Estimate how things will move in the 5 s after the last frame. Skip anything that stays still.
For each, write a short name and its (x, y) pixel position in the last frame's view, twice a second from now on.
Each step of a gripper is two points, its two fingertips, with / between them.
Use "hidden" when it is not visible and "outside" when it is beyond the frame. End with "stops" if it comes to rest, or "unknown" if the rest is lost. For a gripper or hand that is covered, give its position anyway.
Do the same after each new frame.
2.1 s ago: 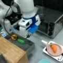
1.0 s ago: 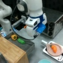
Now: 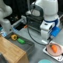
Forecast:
gripper: (49, 39)/(54, 33) (52, 42)/(58, 36) (53, 44)/(59, 38) (53, 45)/(58, 39) (52, 46)/(58, 39) (50, 46)/(56, 40) (49, 47)/(55, 41) (50, 48)/(55, 42) (51, 47)/(56, 41) (51, 48)/(56, 42) (52, 50)/(57, 44)

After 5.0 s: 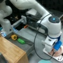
orange toy carrot: (54, 49) (54, 49) (54, 49) (54, 49) (54, 49) (54, 49) (54, 49) (53, 48) (53, 46) (51, 43) (48, 41)
gripper: (52, 50)/(57, 44) (53, 51)/(58, 45) (53, 51)/(58, 45) (53, 52)/(57, 45) (52, 52)/(57, 46) (52, 52)/(57, 46) (53, 50)/(56, 47) (53, 50)/(56, 47) (53, 47)/(55, 45) (51, 45)/(53, 42) (47, 42)/(50, 39)

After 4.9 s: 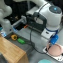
orange toy carrot: (49, 41) (43, 39) (40, 36) (38, 33) (37, 31) (36, 30) (34, 32) (32, 33) (31, 35) (29, 37) (26, 38)
gripper: (48, 42)/(51, 40) (43, 40)/(46, 37) (39, 37)/(41, 35) (38, 34)/(39, 31) (37, 32)/(37, 29) (37, 32)/(36, 29) (35, 34)/(34, 31) (34, 35)/(31, 33) (33, 37)/(30, 34) (31, 39)/(28, 36) (28, 39)/(25, 37)

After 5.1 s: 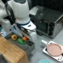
orange toy carrot: (25, 38) (25, 39) (24, 41) (24, 42) (24, 44) (24, 45) stops
gripper: (28, 39)/(25, 37) (27, 40)/(24, 38) (27, 42)/(24, 40) (26, 43)/(24, 41) (27, 44)/(23, 41) (28, 44)/(23, 40) (28, 45)/(23, 40) (29, 44)/(25, 39) (29, 43)/(28, 37) (29, 42)/(30, 36) (29, 38)/(32, 32)

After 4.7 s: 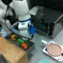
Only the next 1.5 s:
gripper: (29, 40)/(31, 34) (28, 37)/(32, 31) (28, 36)/(33, 30) (29, 35)/(35, 30)

